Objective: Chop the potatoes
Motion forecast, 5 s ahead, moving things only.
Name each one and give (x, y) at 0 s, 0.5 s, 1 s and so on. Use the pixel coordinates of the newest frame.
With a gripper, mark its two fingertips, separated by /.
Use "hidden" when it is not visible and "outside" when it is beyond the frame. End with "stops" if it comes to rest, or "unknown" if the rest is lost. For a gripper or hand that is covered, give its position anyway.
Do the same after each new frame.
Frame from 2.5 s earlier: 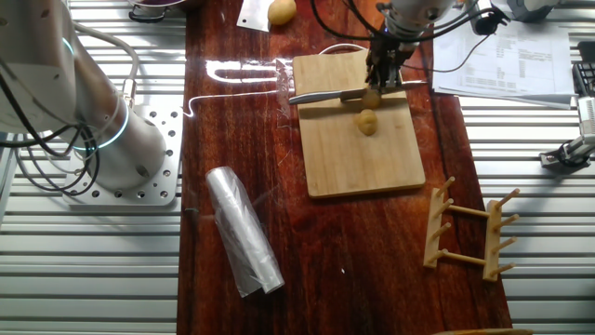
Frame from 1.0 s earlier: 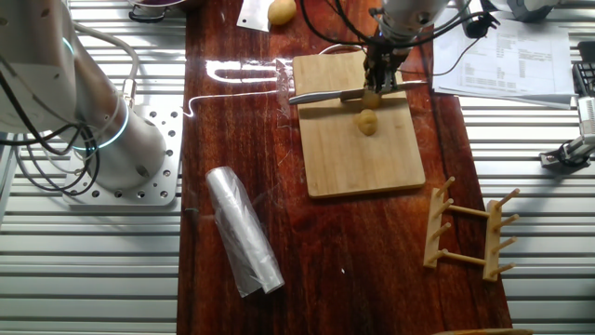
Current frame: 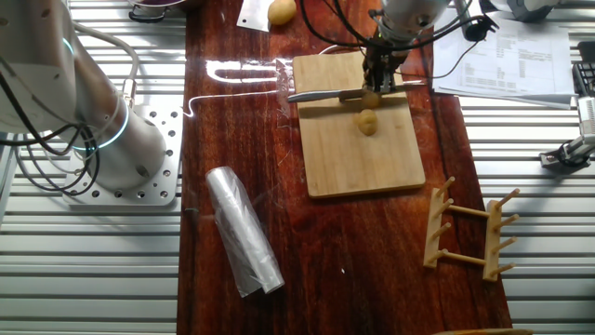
silver knife: (354, 92) (355, 94) (355, 95) (353, 98) (354, 96) (354, 95) (352, 99) (348, 104) stops
gripper: (368, 93)/(368, 93) (369, 93)/(369, 93) (368, 95)/(368, 95) (367, 97)/(367, 97) (367, 96)/(367, 96) (367, 95)/(367, 95) (367, 88)/(369, 99) (367, 80)/(371, 96) (367, 78)/(369, 89) (369, 86)/(369, 86) (365, 104)/(365, 104)

